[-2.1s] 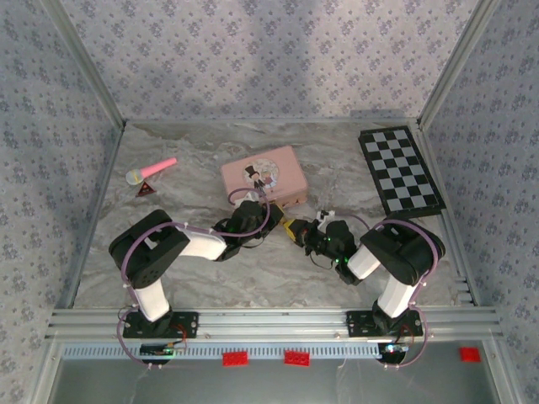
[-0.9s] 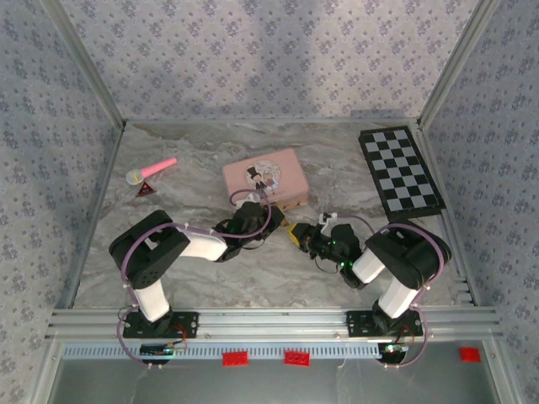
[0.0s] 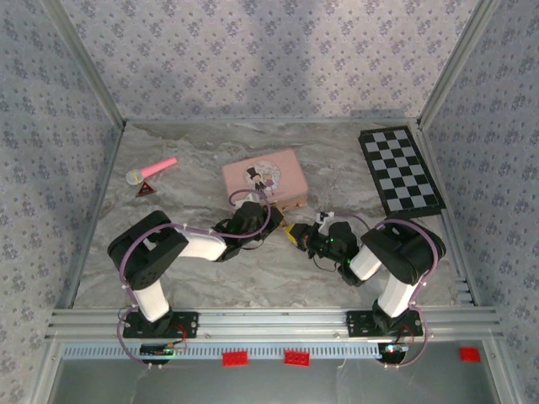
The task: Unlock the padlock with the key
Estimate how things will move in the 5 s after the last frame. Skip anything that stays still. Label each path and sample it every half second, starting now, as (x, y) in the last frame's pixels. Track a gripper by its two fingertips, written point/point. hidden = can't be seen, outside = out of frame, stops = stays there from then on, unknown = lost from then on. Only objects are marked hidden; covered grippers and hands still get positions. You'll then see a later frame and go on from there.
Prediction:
brass padlock: (280, 219) (277, 222) (270, 223) (270, 224) (270, 225) stops
small silver key: (286, 227) (283, 229) (278, 234) (277, 236) (277, 237) (277, 238) stops
robot's left gripper: (281, 216)/(282, 215) (278, 220)/(280, 218) (271, 220)/(273, 219) (270, 222)/(272, 220) (271, 223)/(273, 221) stops
robot's right gripper: (286, 229)/(286, 229) (288, 223)/(290, 230) (281, 226)/(292, 226) (286, 245)/(296, 236) (278, 252)/(285, 243) (279, 248)/(285, 241) (279, 241)/(284, 235) (277, 240)/(282, 235) stops

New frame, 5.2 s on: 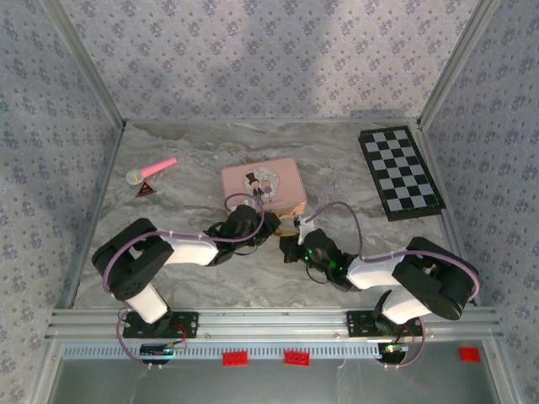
small silver key: (282, 237) (287, 237) (287, 238) (287, 239) (286, 240) (285, 240) (284, 241) (281, 242) (276, 243) stops
robot's left gripper: (275, 226)/(280, 221) (271, 227)/(280, 216) (263, 226)/(273, 214) (259, 230)/(270, 220) (230, 206)/(250, 201) (214, 208)/(234, 201) (222, 212)/(241, 206) (224, 214)/(244, 207) stops
robot's right gripper: (280, 237)/(281, 237) (286, 237)/(286, 237) (292, 236)/(292, 236) (291, 242)/(291, 242) (285, 223)/(293, 222) (282, 226)/(289, 225) (274, 223)/(281, 222) (271, 225)/(276, 224) (271, 226)/(272, 226) stops

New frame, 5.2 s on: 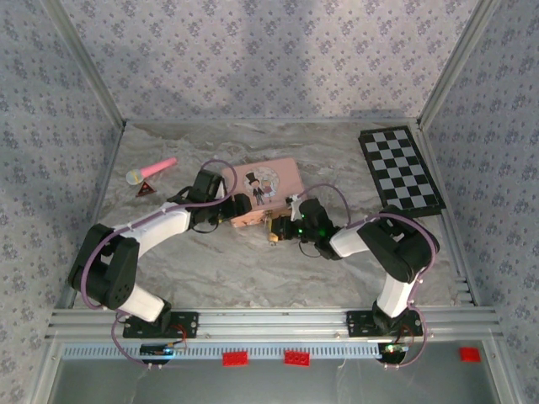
pink case with cartoon couple: (264, 191) (269, 190) (271, 189) (273, 186) (275, 185) (276, 184) (275, 183) (274, 181) (272, 171) (275, 158) (276, 156)
brass padlock: (271, 231) (275, 229) (280, 225) (284, 219) (288, 215) (294, 211) (304, 208) (313, 205) (327, 218) (331, 230) (326, 233)
small silver key: (273, 244) (274, 243) (276, 238) (278, 233) (281, 228) (285, 223) (295, 220) (305, 216) (327, 230) (329, 245) (326, 250)
robot's left gripper: (229, 214)/(248, 207) (235, 215)/(255, 207) (242, 218)/(261, 209) (247, 221)/(265, 212) (249, 223)/(267, 214) (249, 223)/(267, 214) (250, 223)/(268, 213) (244, 218)/(262, 208) (235, 207)/(254, 196) (240, 188)/(259, 180) (224, 200)/(246, 191)
robot's right gripper: (270, 224)/(271, 224) (278, 222)/(278, 222) (285, 219)/(285, 219) (289, 217)/(289, 217) (291, 213)/(292, 213) (298, 209)/(298, 209) (305, 206)/(305, 206) (317, 203)/(317, 203) (330, 214)/(330, 214) (331, 224)/(331, 224) (327, 232)/(327, 232)

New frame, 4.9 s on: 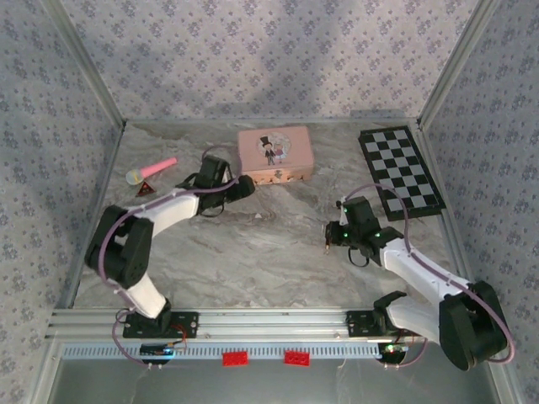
brass padlock: (327, 233) (323, 233) (319, 234) (315, 234) stops
robot's left gripper: (228, 195)/(249, 187) (211, 211)/(235, 204) (203, 216)/(228, 210) (192, 216)/(218, 213) (190, 217)/(217, 213) (169, 203)/(200, 196) (139, 202)/(170, 189) (129, 208)/(159, 196) (154, 198)/(184, 197) (152, 194)/(181, 192) (153, 194)/(181, 192)
robot's right gripper: (328, 231)/(328, 231) (319, 230)/(319, 230) (314, 227)/(314, 227) (312, 227)/(313, 227) (311, 225)/(319, 225) (313, 197)/(326, 196) (333, 188)/(357, 186) (349, 191)/(378, 191) (364, 197)/(393, 200) (359, 198)/(387, 198) (353, 196)/(380, 192)

